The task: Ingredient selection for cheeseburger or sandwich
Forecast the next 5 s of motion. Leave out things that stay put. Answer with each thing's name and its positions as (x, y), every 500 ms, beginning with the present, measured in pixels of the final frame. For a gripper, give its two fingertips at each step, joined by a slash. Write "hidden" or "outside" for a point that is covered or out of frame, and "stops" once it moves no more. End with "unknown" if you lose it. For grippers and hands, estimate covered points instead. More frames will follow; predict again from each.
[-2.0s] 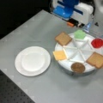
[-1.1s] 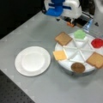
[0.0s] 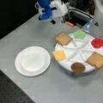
gripper: (55, 24)/(64, 23) (53, 28)/(61, 25) (54, 31)/(61, 27) (56, 31)/(61, 27) (57, 33)/(61, 26) (58, 35)/(61, 29) (59, 36)/(61, 29) (59, 39)/(62, 31) (60, 40)/(62, 32) (60, 40)/(62, 32) (60, 39)/(61, 33)

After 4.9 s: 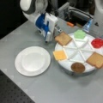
toy bread slice: (63, 39) (64, 39) (63, 38) (57, 34) (49, 36) (41, 40) (33, 43) (31, 48) (31, 51) (30, 52) (30, 54)
gripper: (60, 39)/(62, 33) (60, 37)/(61, 35) (60, 37)/(60, 35) (54, 32)/(55, 31) (47, 27)/(47, 26) (39, 33)/(39, 32) (30, 40)/(30, 39) (28, 45)/(29, 44) (28, 49)/(28, 48) (27, 50)/(28, 49) (27, 51)/(28, 51)

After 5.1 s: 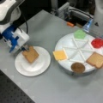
toy bread slice: (31, 55) (34, 59) (36, 61) stops
gripper: (28, 52)/(28, 51) (28, 53)/(29, 52) (27, 53)/(29, 51) (25, 53)/(30, 49) (26, 49)/(30, 45) (30, 41)/(36, 40) (40, 33)/(48, 36) (56, 30)/(67, 35) (62, 33)/(73, 39) (70, 38)/(82, 45) (71, 40)/(82, 46)

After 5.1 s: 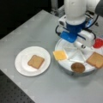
gripper: (71, 40)/(82, 47) (73, 42)/(84, 49) (73, 43)/(84, 50) (73, 44)/(85, 50) (73, 44)/(85, 51) (73, 45)/(85, 52) (74, 46)/(85, 52) (74, 45)/(86, 51) (74, 46)/(86, 52) stops

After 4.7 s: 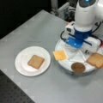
green lettuce leaf: hidden hidden hidden hidden hidden hidden hidden (65, 38) (63, 40) (62, 41) (61, 42)
toy bread slice: (96, 60) (98, 59) (98, 58) (98, 57) (99, 56) (99, 53) (100, 50) (99, 47) (98, 45) (97, 43) (97, 42)
brown burger patty: (78, 68) (80, 68) (81, 68) (83, 67) (84, 67) (88, 66) (92, 65) (95, 63) (98, 61) (98, 60) (99, 59)
yellow cheese slice: (60, 55) (61, 57) (61, 57) (62, 58) (62, 59) (64, 60) (68, 63) (71, 65) (75, 66) (77, 67) (78, 67)
gripper: (74, 46)/(86, 52) (74, 46)/(86, 52) (74, 47)/(87, 52) (74, 47)/(88, 51) (74, 48)/(88, 51) (73, 48)/(87, 50) (74, 49)/(88, 48) (74, 50)/(87, 47) (73, 52)/(85, 47) (74, 52)/(85, 47) (74, 53)/(85, 47)

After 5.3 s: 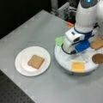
gripper: (73, 52)/(85, 47) (74, 52)/(85, 47) (75, 49)/(87, 45) (76, 45)/(89, 41) (72, 38)/(87, 39) (70, 35)/(84, 40) (65, 31)/(77, 35) (57, 29)/(68, 31) (49, 24)/(56, 24) (49, 24)/(53, 22) (51, 27)/(53, 23)

